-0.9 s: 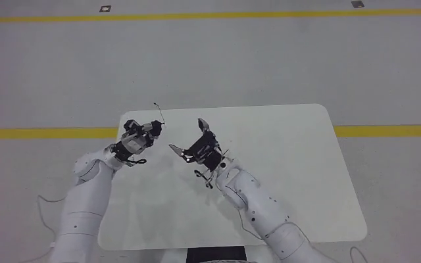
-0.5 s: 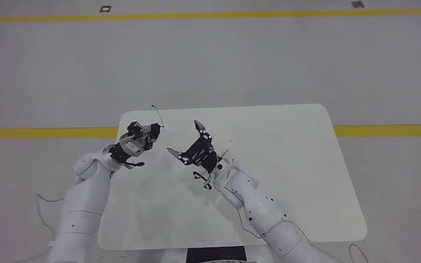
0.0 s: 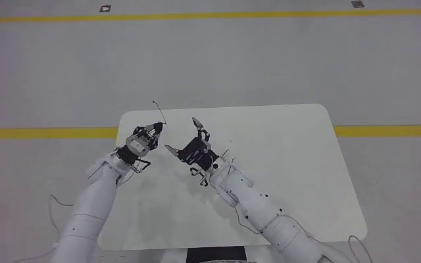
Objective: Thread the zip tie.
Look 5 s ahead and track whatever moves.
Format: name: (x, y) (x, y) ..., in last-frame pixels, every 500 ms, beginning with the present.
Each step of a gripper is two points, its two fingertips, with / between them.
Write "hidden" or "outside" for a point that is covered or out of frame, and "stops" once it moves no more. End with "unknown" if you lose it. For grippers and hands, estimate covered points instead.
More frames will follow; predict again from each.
thin black zip tie: (161, 113) (162, 114) (163, 115) (163, 115) (164, 117) (165, 120) (176, 123) (178, 125) (177, 127) stops
robot's right gripper: (164, 148)/(196, 117) (163, 145)/(193, 114) (167, 134)/(177, 123) (169, 130)/(173, 126) (166, 129)/(172, 123) (173, 124)/(173, 124) (188, 124)/(188, 124) (188, 128)/(189, 128) (189, 131)/(189, 131) (175, 145)/(196, 121) (172, 136)/(183, 123)

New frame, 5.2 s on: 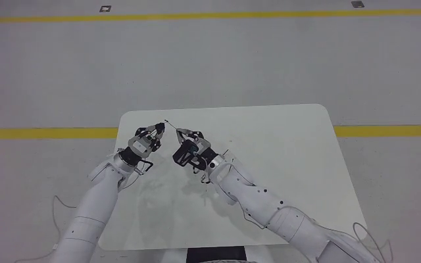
thin black zip tie: (174, 128) (176, 127) (178, 129) (175, 132) (172, 135) (166, 139) (160, 138) (160, 135) (164, 133) stops
robot's left gripper: (164, 124)/(164, 124) (164, 124)/(164, 124) (164, 124)/(164, 124) (164, 124)/(164, 124) (165, 124)/(165, 124) (161, 131)/(161, 130) (157, 129)/(157, 129) (156, 128)/(156, 127) (162, 127)/(161, 126) (165, 123)/(164, 123) (165, 123)/(164, 123)
robot's right gripper: (177, 129)/(178, 127) (178, 128)/(178, 128) (180, 130)/(181, 129) (181, 137)/(200, 119) (185, 145)/(215, 118) (199, 134)/(231, 113) (207, 128)/(239, 109) (216, 122)/(248, 107) stops

